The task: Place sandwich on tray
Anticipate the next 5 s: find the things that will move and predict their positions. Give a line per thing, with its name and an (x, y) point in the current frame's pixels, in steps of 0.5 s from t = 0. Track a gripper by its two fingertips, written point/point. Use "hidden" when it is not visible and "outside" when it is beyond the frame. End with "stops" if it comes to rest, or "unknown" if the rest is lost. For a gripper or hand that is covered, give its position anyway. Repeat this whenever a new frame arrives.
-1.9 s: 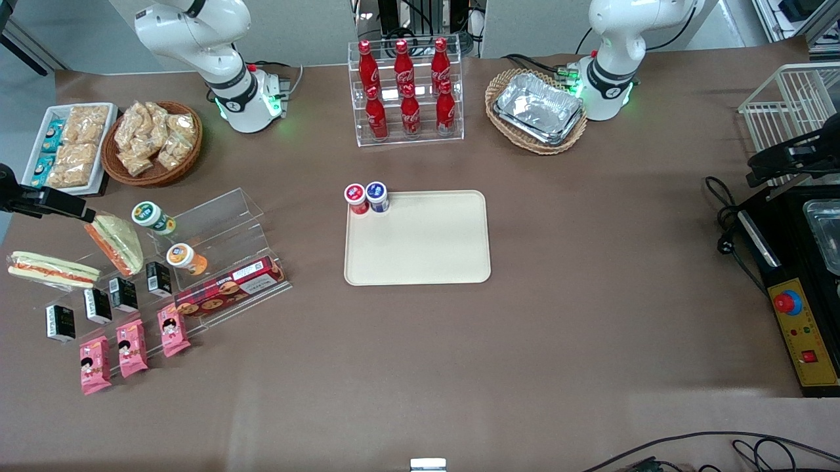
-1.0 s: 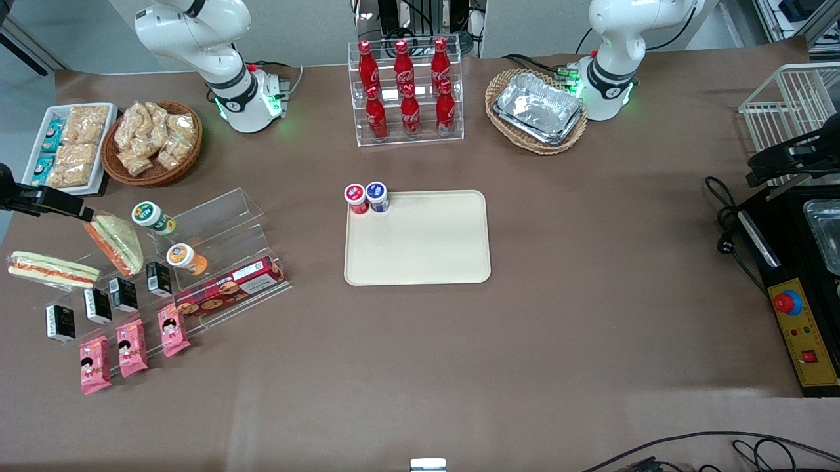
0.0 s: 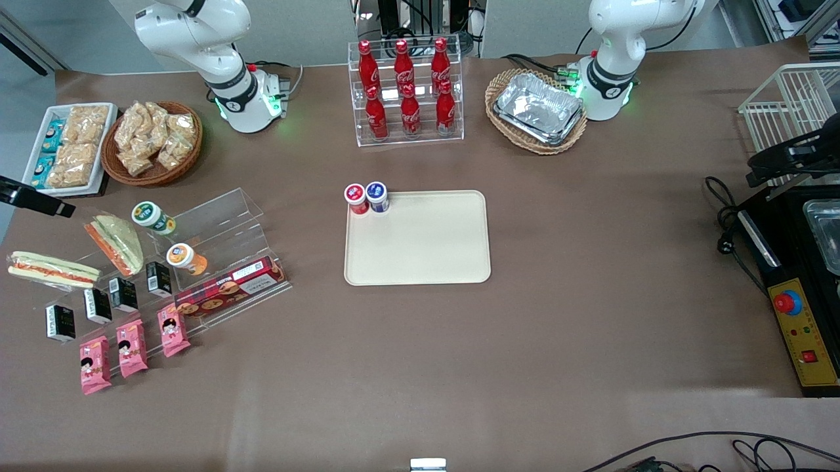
gripper: (31, 196)/(71, 212) (16, 185)/(42, 217) (31, 181)/(35, 226) outside outside (16, 246)/(1, 287) (35, 250)/(22, 289) (43, 250)/(31, 289) (46, 253)/(37, 285) (35, 262)/(32, 279) outside

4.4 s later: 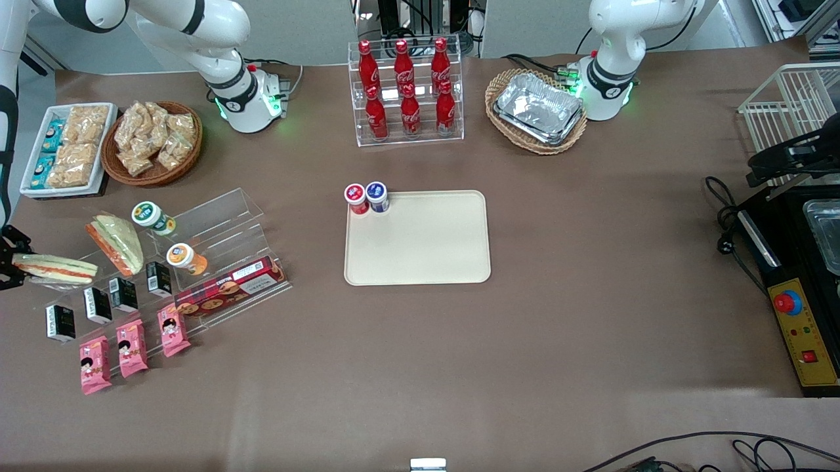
wrapped triangular sandwich: (51, 269) (62, 279) (73, 289) (84, 299) (168, 298) (275, 289) (364, 276) (397, 267) (412, 265) (418, 261) (419, 260)
gripper: (40, 260)/(36, 278) (5, 269)/(3, 284) outside (64, 302)/(79, 309) (149, 306)/(166, 307) (258, 286)/(275, 279) (359, 270)/(371, 258) (398, 268)/(404, 254) (417, 272)/(419, 258) (425, 269)/(425, 255) (428, 267)/(428, 249)

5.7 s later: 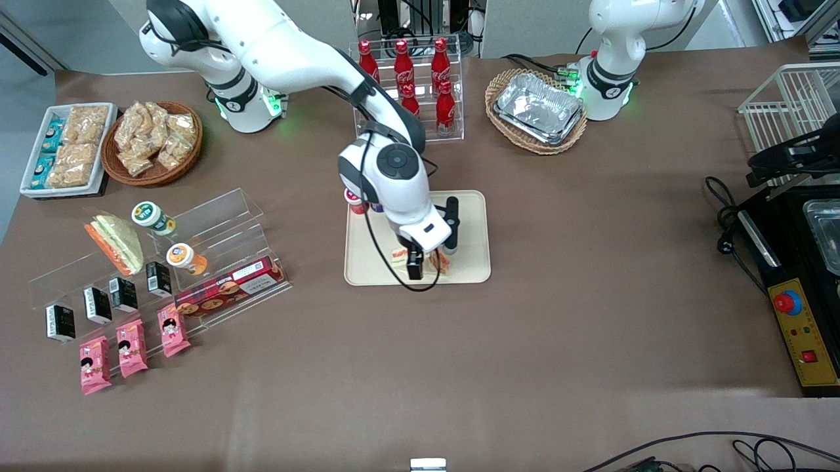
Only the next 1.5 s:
gripper: (419, 276)/(422, 243) (351, 290)/(373, 254) (257, 266)/(301, 241) (159, 253)/(211, 238)

